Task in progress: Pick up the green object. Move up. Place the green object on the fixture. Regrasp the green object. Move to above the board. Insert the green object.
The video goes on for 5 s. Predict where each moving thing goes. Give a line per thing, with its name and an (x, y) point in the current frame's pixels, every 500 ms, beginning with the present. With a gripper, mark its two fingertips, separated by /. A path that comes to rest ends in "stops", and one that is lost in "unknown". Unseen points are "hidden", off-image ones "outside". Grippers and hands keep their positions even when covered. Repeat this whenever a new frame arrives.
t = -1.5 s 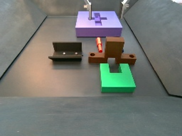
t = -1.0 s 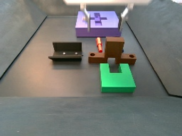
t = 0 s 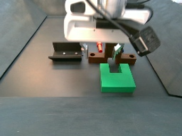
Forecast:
green U-shaped block: (117, 78) (117, 78) (117, 78) (116, 78) (116, 79) (116, 78) (116, 78) (116, 75) (118, 68) (111, 65) (98, 57)
gripper: (87, 56)/(111, 58) (91, 66)/(114, 68) (89, 68)/(112, 70) (90, 70)/(113, 71) (97, 70)/(107, 71) (97, 70)/(107, 70) (98, 69)/(108, 70) (96, 66)/(107, 67) (97, 60)/(108, 60) (91, 52)/(103, 54) (80, 45)/(92, 48)

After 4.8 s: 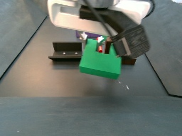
green U-shaped block: (101, 60) (92, 53) (83, 47) (75, 42) (71, 40) (67, 43) (64, 45) stops
gripper: (85, 47)/(96, 49) (74, 42)/(86, 45) (65, 36)/(77, 39) (58, 23)/(70, 25) (55, 23)/(66, 25) (53, 24)/(64, 25) (51, 33)/(61, 34) (43, 32)/(64, 36) (41, 32)/(62, 36) (40, 33)/(61, 35) (41, 32)/(61, 33)

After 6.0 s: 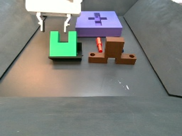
green U-shaped block: (63, 45) (63, 45) (63, 45) (63, 45) (63, 45) (62, 44) (62, 43) (60, 41) (55, 17) (51, 0) hidden
gripper: (43, 31)/(64, 32) (42, 36)/(63, 37) (44, 38)/(65, 39) (44, 37)/(64, 39) (47, 37)/(60, 37) (48, 36)/(58, 37) (48, 35)/(57, 35) (49, 36)/(58, 36) (39, 7)/(50, 8) outside outside

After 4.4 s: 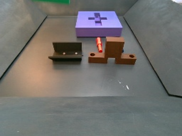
green U-shaped block: (51, 0) hidden hidden hidden hidden (102, 0) (101, 3) (100, 7) (99, 9) stops
gripper: outside outside outside outside outside outside outside (88, 1)/(95, 2) stops

